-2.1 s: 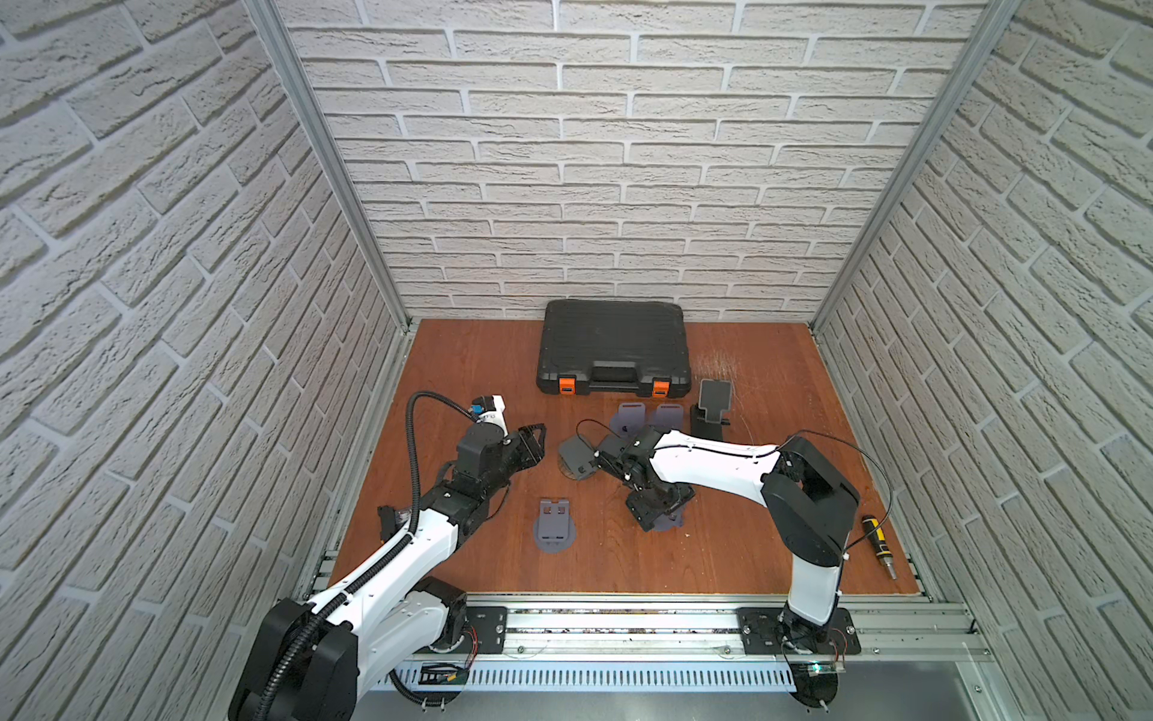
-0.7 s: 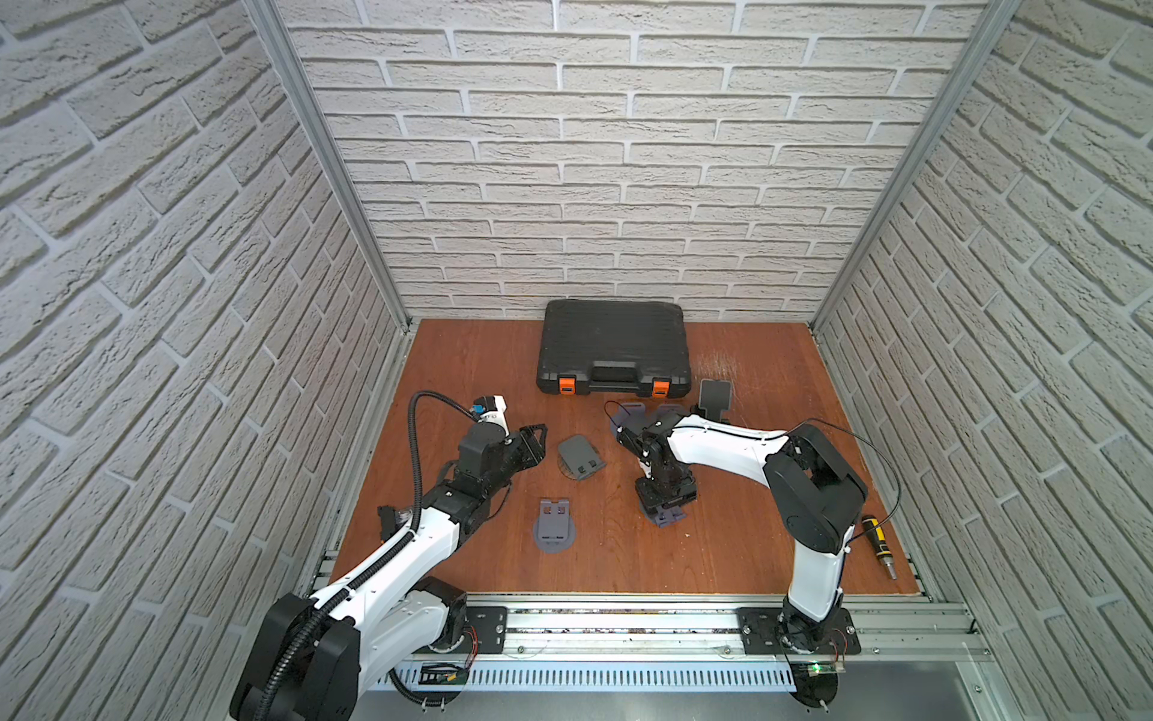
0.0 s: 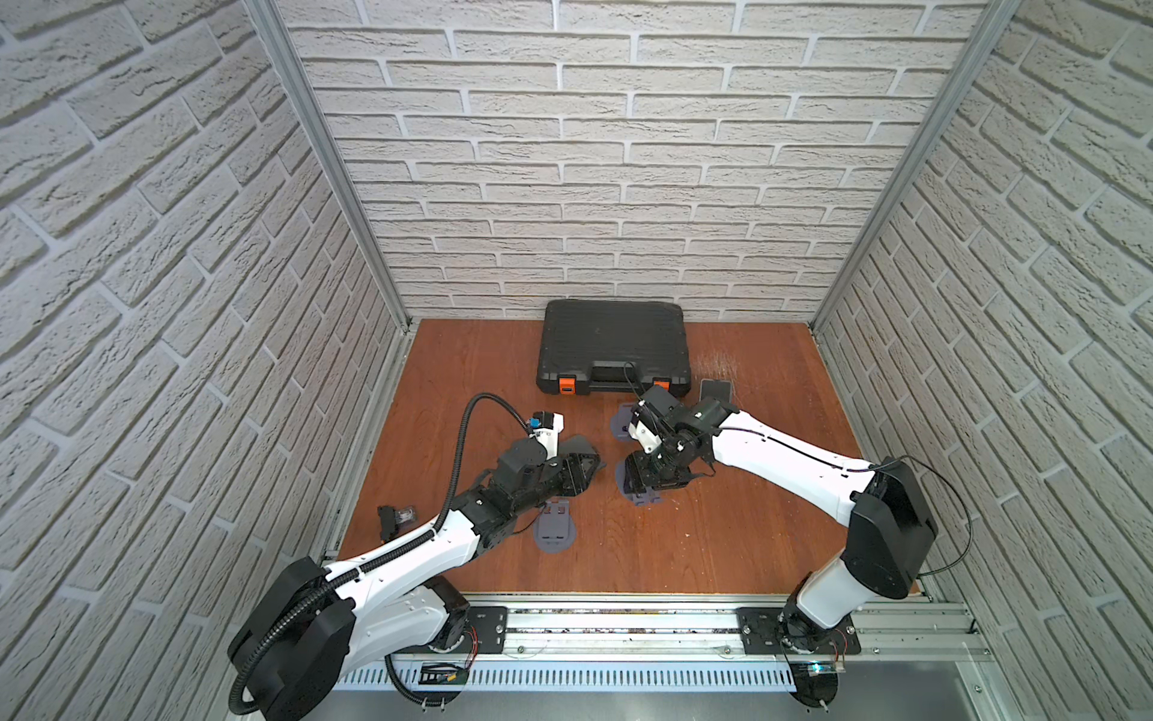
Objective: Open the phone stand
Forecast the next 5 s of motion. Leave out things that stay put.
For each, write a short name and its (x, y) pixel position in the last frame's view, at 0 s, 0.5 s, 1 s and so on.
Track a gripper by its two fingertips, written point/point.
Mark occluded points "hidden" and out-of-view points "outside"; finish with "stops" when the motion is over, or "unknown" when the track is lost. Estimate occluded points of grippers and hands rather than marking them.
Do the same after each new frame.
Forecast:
purple-grey phone stand: (636, 479) (623, 460) (619, 454) (613, 448) (606, 443) (606, 442) (615, 441) stops
left gripper: (600, 456)/(594, 476) (614, 476)/(603, 497) (611, 468)/(605, 488) (607, 460)/(602, 479) (600, 453)/(595, 470) (598, 450)/(593, 463) (609, 449)/(604, 462) (619, 448)/(616, 462) (615, 444)/(613, 457) stops
right gripper: (629, 490)/(634, 472) (620, 470)/(623, 454) (619, 464)/(621, 447) (614, 457)/(617, 441) (606, 451)/(610, 435) (606, 451)/(610, 435) (617, 453)/(621, 437) (627, 450)/(629, 434) stops

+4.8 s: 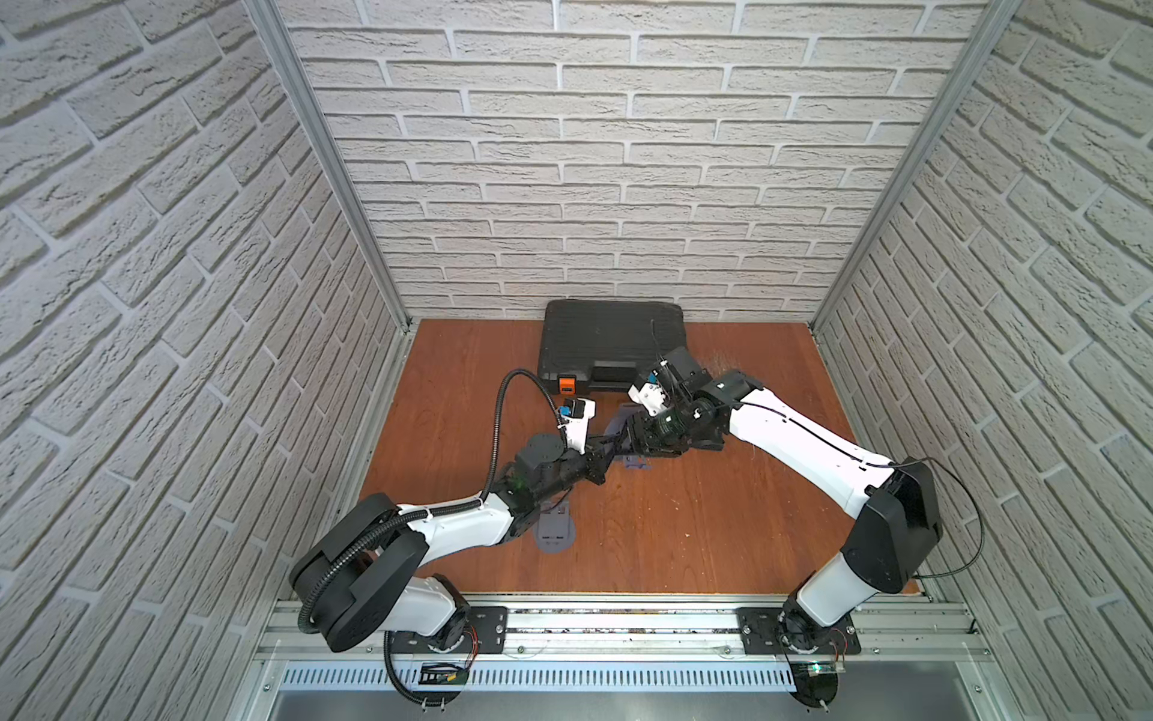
right gripper: (627, 447)/(629, 431) (624, 444)/(626, 427) (622, 437)/(624, 419) (623, 420)/(628, 402) (619, 422)/(625, 404) (618, 425)/(622, 408) (616, 427)/(620, 411) (620, 429)/(622, 413) (623, 431)/(625, 415) (623, 435)/(624, 419) (623, 442)/(620, 424)

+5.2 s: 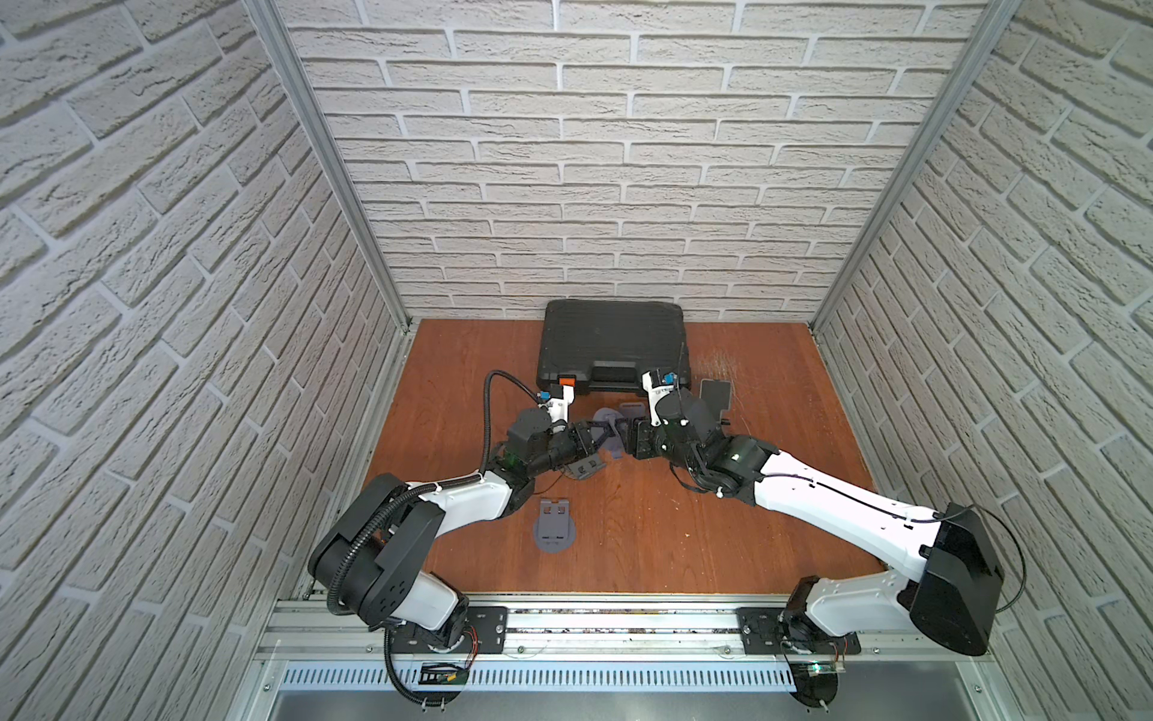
purple-grey phone stand: (611, 427) (611, 427) (611, 425) (613, 419) (616, 412) (616, 410) (616, 409) (616, 409) (617, 409) (618, 410) (629, 407)
right gripper: (623, 443)/(620, 425) (623, 443)/(620, 425) (623, 440)/(620, 422) (623, 437)/(620, 419) (623, 433)/(620, 415) (623, 431)/(619, 414) (622, 429)/(618, 413) (623, 429)/(620, 413) (625, 428)/(621, 412) (626, 428)/(622, 412) (638, 424)/(632, 407)

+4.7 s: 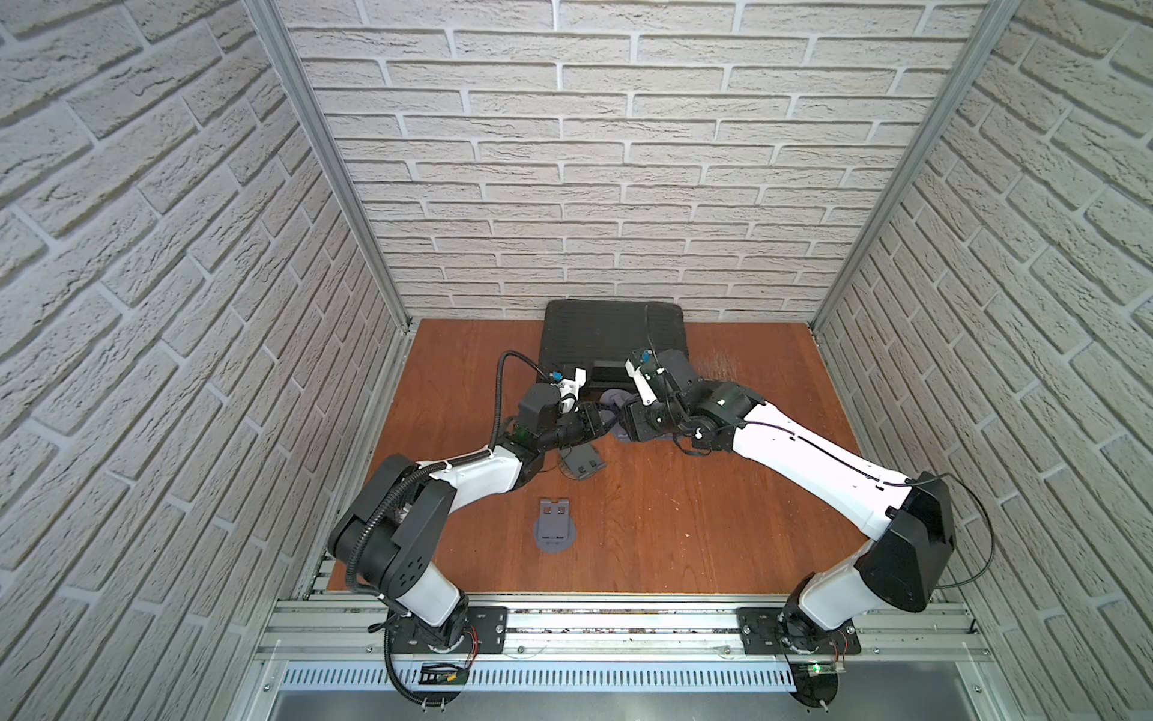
purple-grey phone stand: (618, 411) (636, 404) (707, 381) (766, 387) (761, 401) (755, 415) stops
left gripper: (614, 407)/(612, 424) (612, 411)/(607, 429) (603, 410)/(594, 432) (601, 398)/(593, 424) (600, 399)/(592, 424) (599, 400)/(591, 425) (598, 400)/(591, 425) stops
right gripper: (627, 429)/(622, 413) (645, 420)/(640, 404) (713, 398)/(711, 380) (762, 400)/(764, 381) (755, 410)/(756, 391) (747, 420)/(749, 401) (742, 425)/(744, 407) stops

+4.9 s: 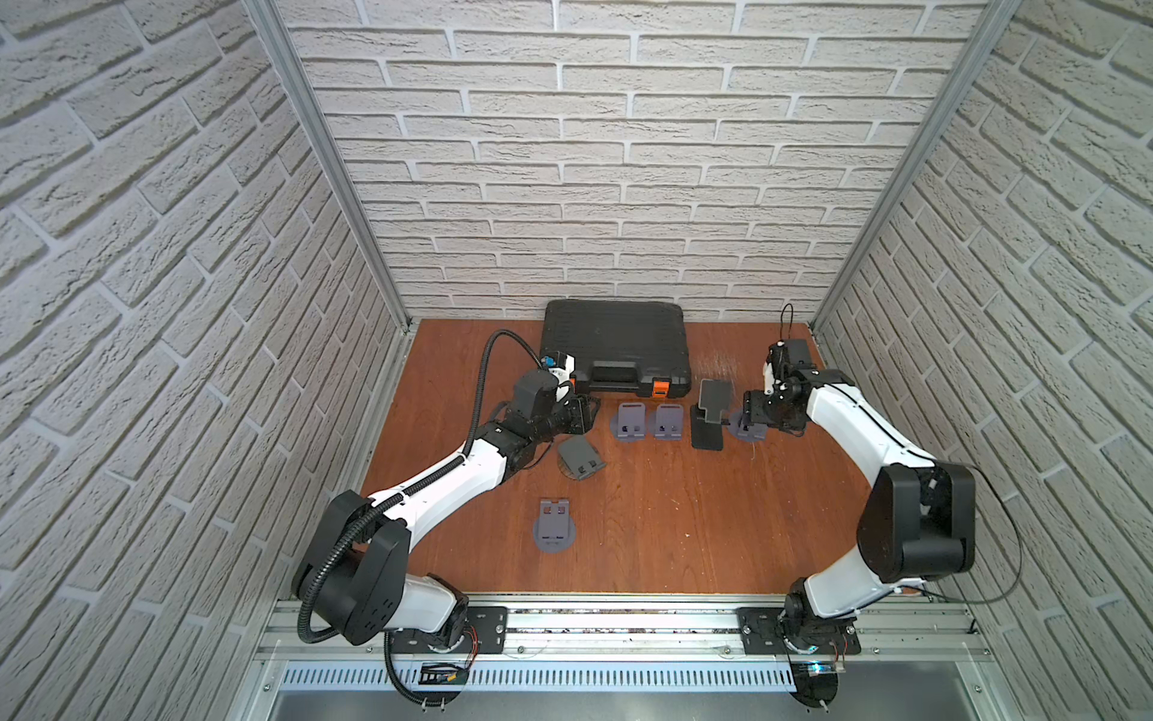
purple-grey phone stand: (553, 526) (553, 526) (553, 526) (553, 526) (553, 526) (553, 526) (553, 526) (544, 524) (564, 518) (606, 510) (648, 502)
left gripper: (598, 400)/(591, 425) (560, 419)/(556, 446) (524, 444)/(524, 470) (497, 469)/(502, 493) (484, 474)/(494, 499) (481, 476)/(491, 502) (479, 478)/(490, 503) (479, 478)/(490, 503) (487, 472)/(498, 497) (501, 462)/(510, 487) (515, 453)/(523, 476)
right gripper: (746, 424)/(748, 395) (714, 463)/(710, 433) (654, 496)/(641, 467) (583, 514)/(560, 490) (562, 520)/(538, 501) (551, 517)/(529, 500) (548, 513)/(528, 498) (549, 511)/(531, 497) (572, 509)/(566, 498) (609, 506)/(623, 499) (646, 504)/(680, 501)

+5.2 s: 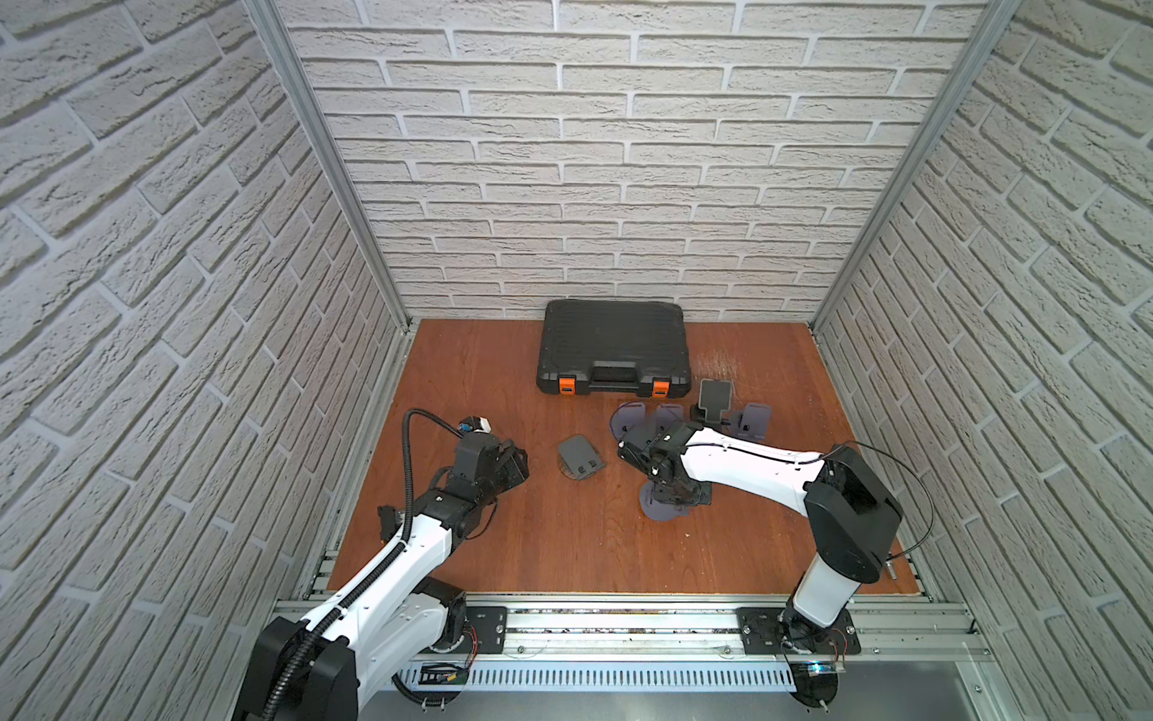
purple-grey phone stand: (665, 499) (662, 501) (662, 501) (663, 501) (664, 498) (668, 494) (668, 494) (669, 493) (668, 488) (661, 478) (654, 465)
left gripper: (521, 449)/(528, 472) (521, 446)/(528, 471) (522, 446)/(530, 471) (525, 447)/(533, 472) (529, 446)/(535, 471) (530, 445)/(537, 470) (532, 444)/(538, 470) (537, 443)/(542, 469) (551, 444)/(553, 469) (580, 445)/(575, 470) (623, 449)/(611, 472)
right gripper: (661, 503)/(703, 501) (657, 503)/(698, 503) (653, 511)/(696, 502) (649, 525)/(691, 500) (649, 515)/(694, 488) (653, 501)/(696, 483) (654, 501)/(695, 486) (657, 505)/(697, 491) (659, 504)/(687, 490) (654, 494)/(658, 474) (649, 484)/(652, 464)

